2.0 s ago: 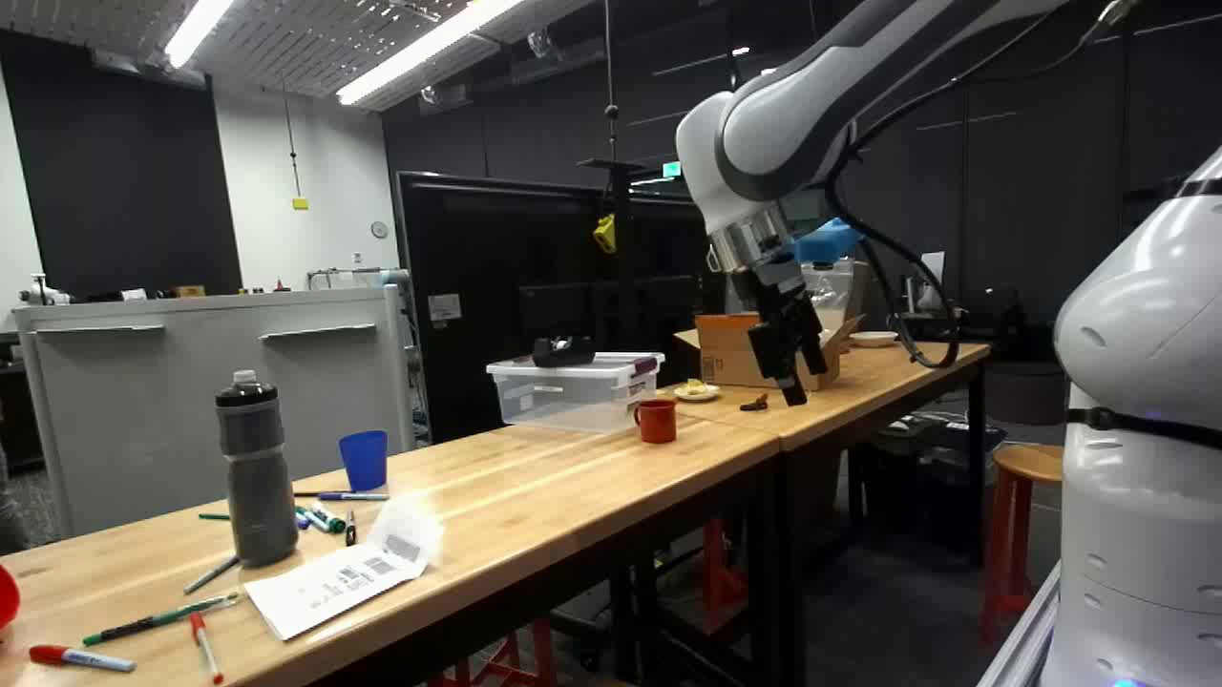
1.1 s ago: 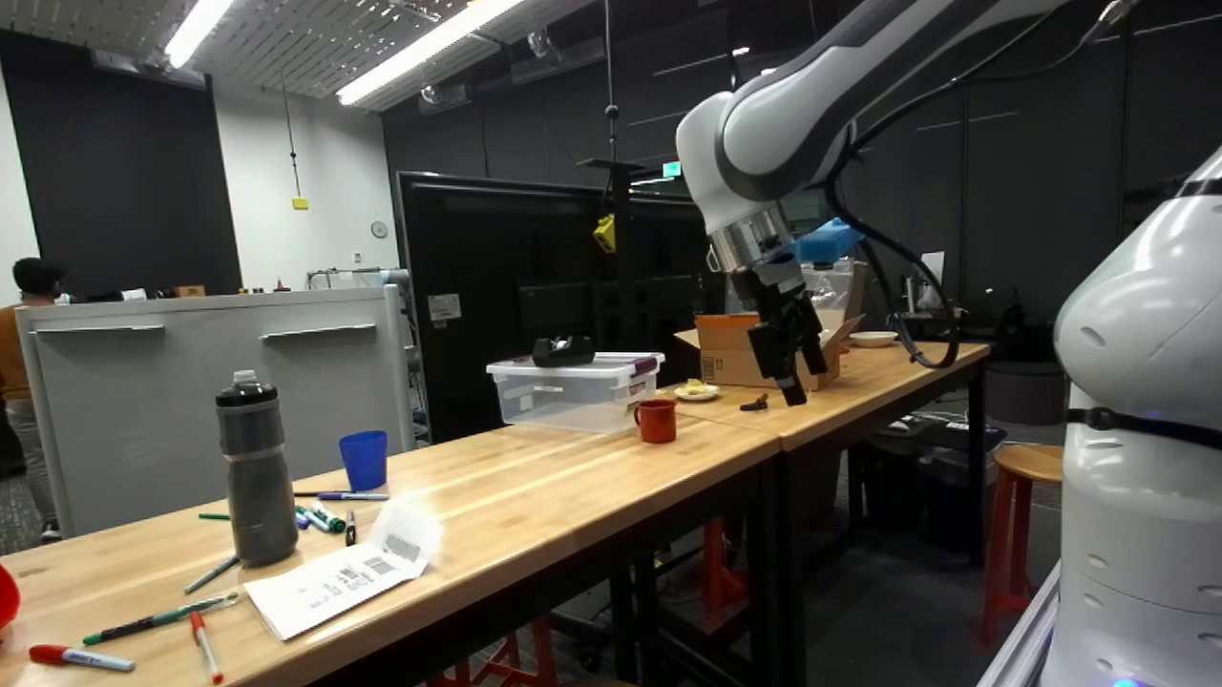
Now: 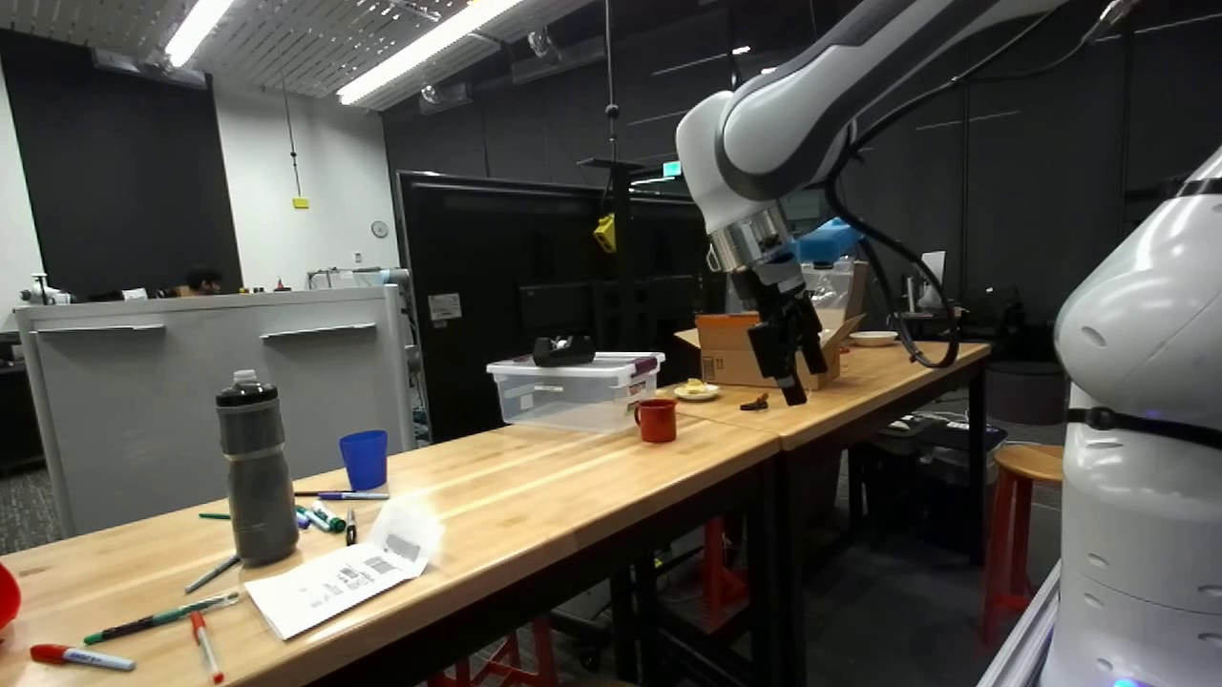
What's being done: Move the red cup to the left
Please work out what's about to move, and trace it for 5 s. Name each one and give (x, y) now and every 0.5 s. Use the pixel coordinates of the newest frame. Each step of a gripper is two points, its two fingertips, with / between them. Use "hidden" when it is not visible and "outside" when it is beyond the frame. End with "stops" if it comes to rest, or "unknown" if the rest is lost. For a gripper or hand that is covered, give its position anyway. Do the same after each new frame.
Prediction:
gripper: (818, 376)/(799, 406) (818, 376)/(799, 406) (818, 376)/(799, 406) (818, 376)/(799, 406) (818, 376)/(799, 406) (818, 376)/(799, 406) (812, 373)/(792, 401) (765, 329)/(733, 350) (742, 339)/(696, 353) (731, 339)/(682, 346) (739, 336)/(693, 338)

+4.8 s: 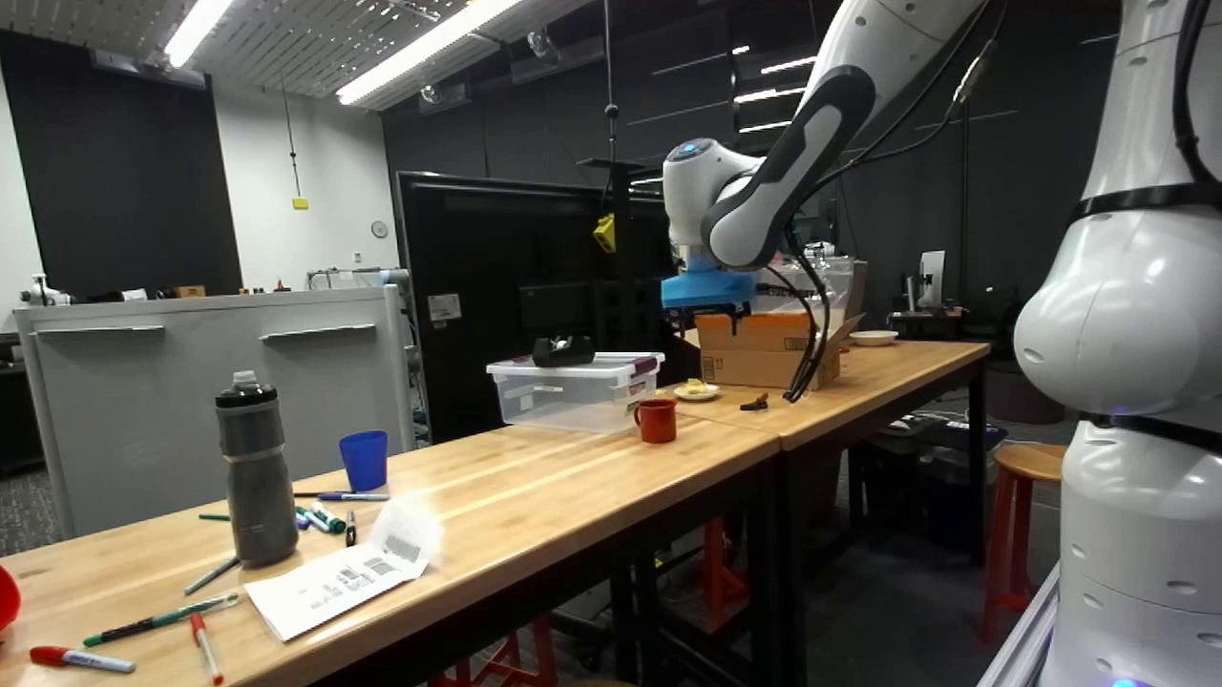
gripper: (732, 333)/(685, 336) (746, 351)/(701, 351) (726, 378)/(680, 372) (695, 382)/(650, 367) (688, 379)/(644, 362) (681, 380)/(637, 361) (681, 381)/(638, 361) (681, 381)/(638, 361) (673, 370)/(641, 346) (681, 384)/(656, 364) (685, 381)/(661, 365)

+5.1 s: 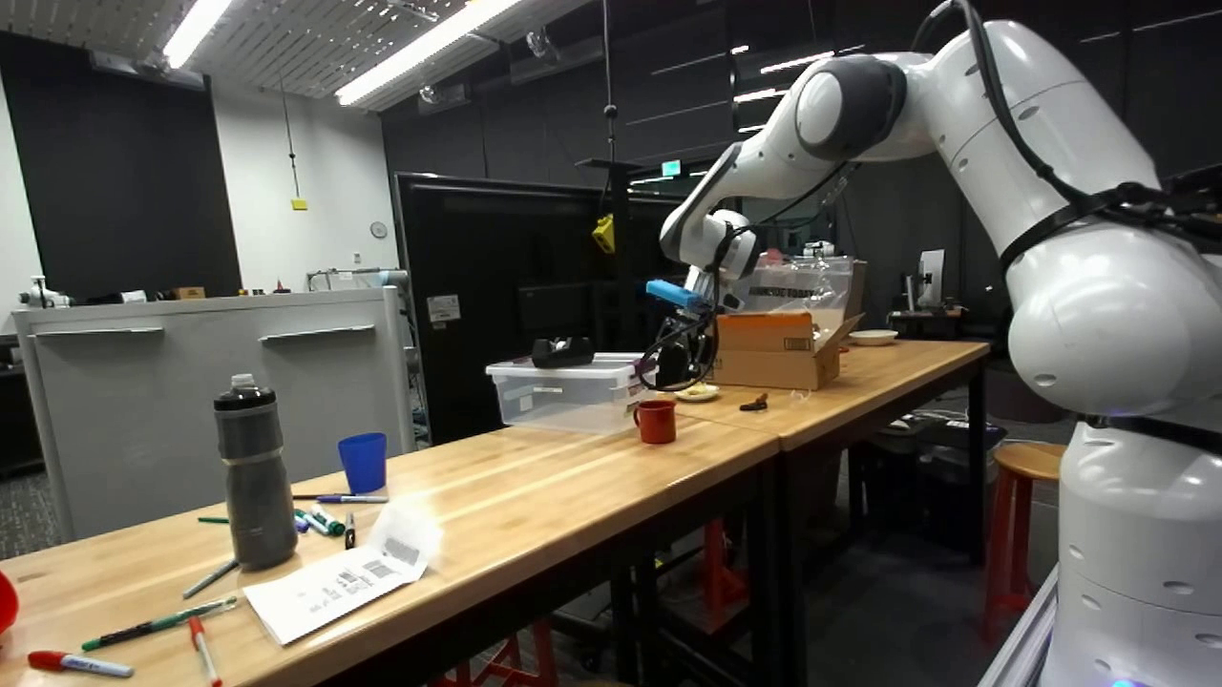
red cup: (655, 420) (655, 420) (655, 420) (655, 420) (655, 420) (655, 420) (655, 420) (656, 420) (665, 422) (677, 418) (686, 418)
gripper: (685, 380)/(661, 365) (680, 385)/(657, 373) (706, 402)/(686, 389) (725, 403)/(703, 390) (665, 392)/(634, 382) (664, 395)/(632, 387) (677, 396)/(646, 388) (693, 402)/(662, 397) (711, 410)/(681, 405) (712, 412)/(694, 409) (706, 410)/(703, 410)

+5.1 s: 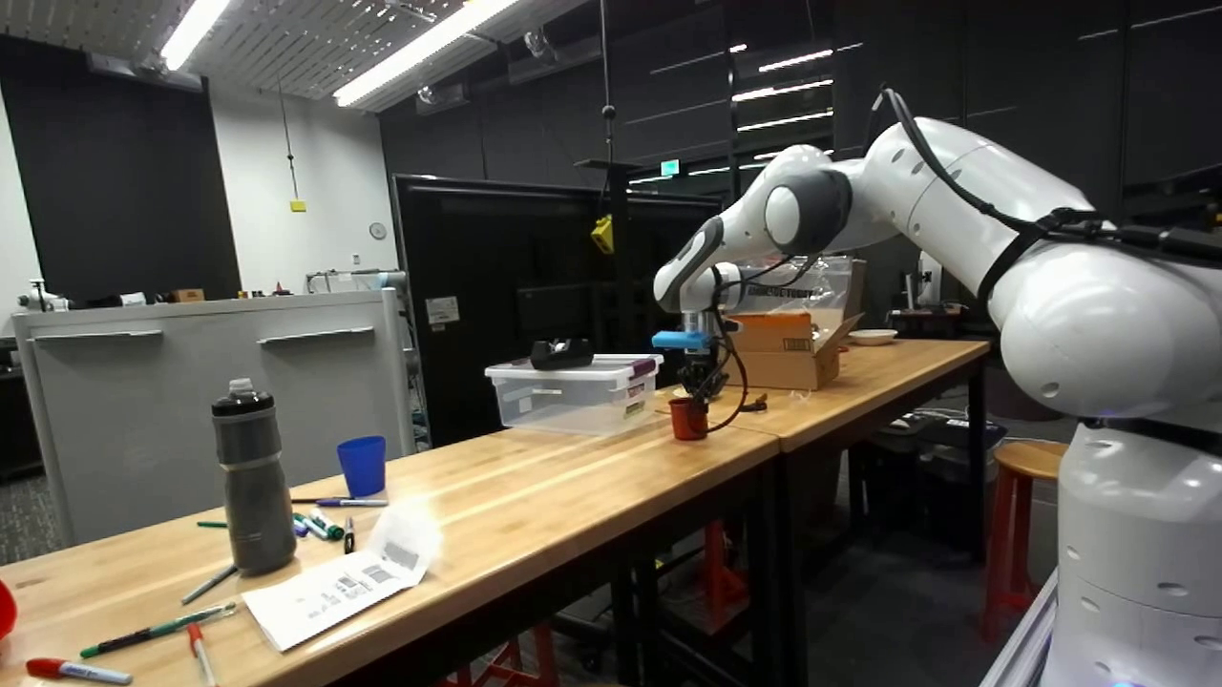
red cup: (687, 418) (648, 400) (609, 382) (577, 372) (550, 368) (543, 353) (536, 338) (533, 336) (536, 343) stops
gripper: (705, 410)/(702, 409) (678, 397)/(675, 396) (627, 373)/(624, 373) (596, 364)/(593, 363) (572, 359)/(568, 359) (555, 338)/(551, 338) (557, 320)/(552, 320) (557, 319)/(552, 319) (560, 333)/(556, 334) stops

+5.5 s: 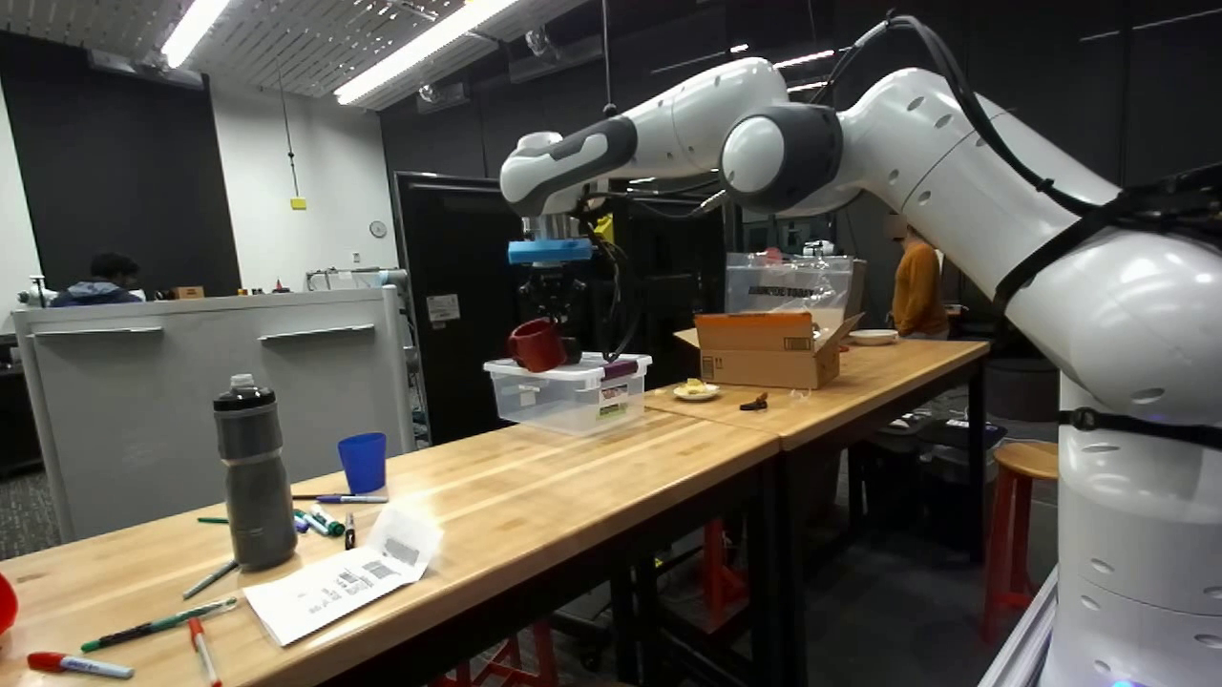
red cup: (537, 345) (537, 345) (537, 345) (537, 345) (524, 348) (507, 351) (479, 351) (455, 334) (448, 328) (444, 325) (425, 336)
gripper: (560, 333)/(556, 333) (560, 333)/(556, 333) (560, 333)/(556, 333) (560, 333)/(556, 333) (561, 335)/(556, 336) (539, 339)/(534, 339) (507, 337)/(502, 338) (484, 320)/(479, 320) (479, 315)/(474, 316) (474, 308)/(469, 309) (460, 319)/(455, 320)

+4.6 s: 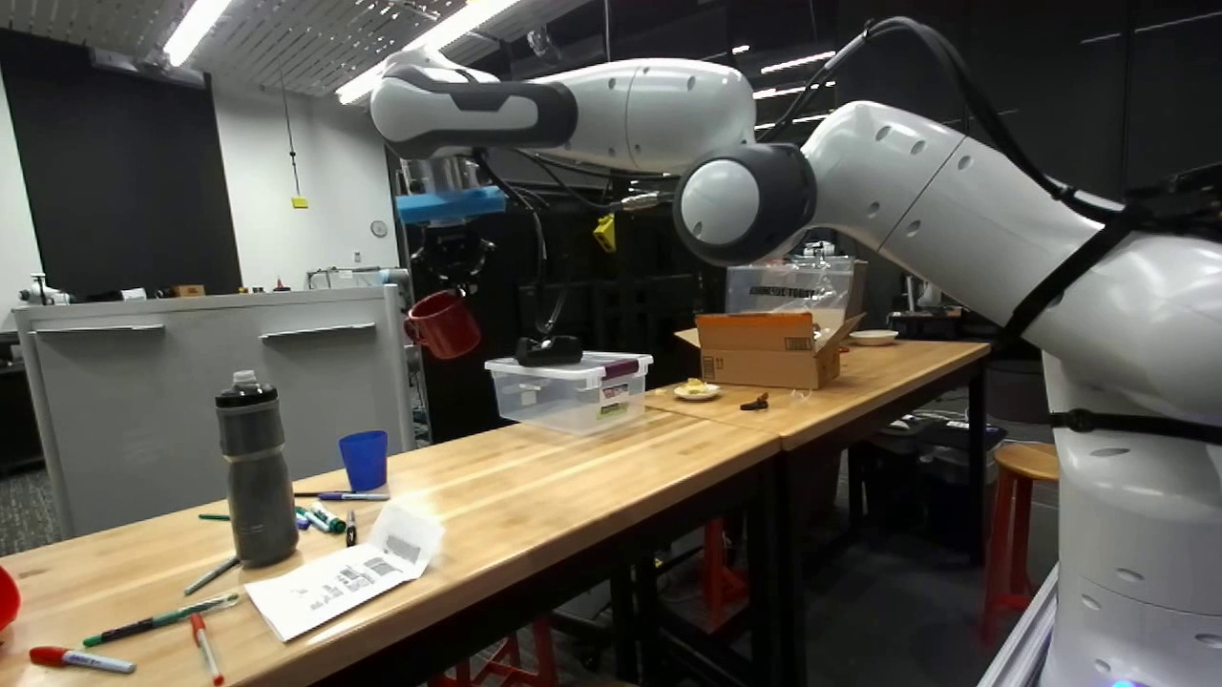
red cup: (443, 324) (418, 341) (407, 366) (414, 390) (430, 421) (444, 440) (456, 448) (467, 456) (468, 456) (477, 461) (489, 468)
gripper: (471, 309)/(466, 310) (452, 325)/(447, 325) (434, 354)/(429, 354) (449, 374)/(444, 374) (458, 402)/(453, 403) (481, 432)/(476, 432) (491, 437)/(485, 438) (495, 438)/(490, 439) (495, 438)/(489, 439) (497, 439)/(488, 441) (507, 437)/(479, 443)

